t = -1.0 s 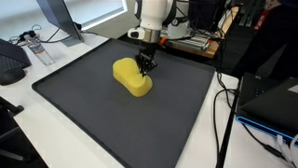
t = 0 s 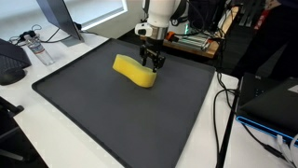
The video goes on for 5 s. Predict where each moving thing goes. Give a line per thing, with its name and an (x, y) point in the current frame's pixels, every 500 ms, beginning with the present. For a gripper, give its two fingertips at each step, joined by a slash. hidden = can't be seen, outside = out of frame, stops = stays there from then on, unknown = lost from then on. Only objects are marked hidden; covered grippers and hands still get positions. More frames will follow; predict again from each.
yellow sponge: (135, 71) (131, 77) stops
gripper: (144, 66)/(153, 73) (142, 53)/(154, 62) (144, 44)/(158, 55) (146, 43)/(162, 56) (148, 56)/(164, 70) (153, 64)/(169, 77) (154, 67)/(170, 78) (152, 58)/(167, 68) (147, 48)/(162, 58) (139, 42)/(155, 51) (140, 42)/(156, 51)

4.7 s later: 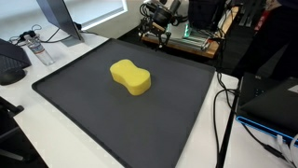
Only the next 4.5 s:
gripper: (140, 42)/(156, 51) (139, 42)/(155, 50) (130, 37)/(147, 42) (123, 38)/(138, 41) (124, 47)/(136, 49) (119, 48)/(130, 49) (111, 46)/(121, 48) (109, 43)/(120, 45) (107, 44)/(122, 49) (115, 51)/(133, 57)

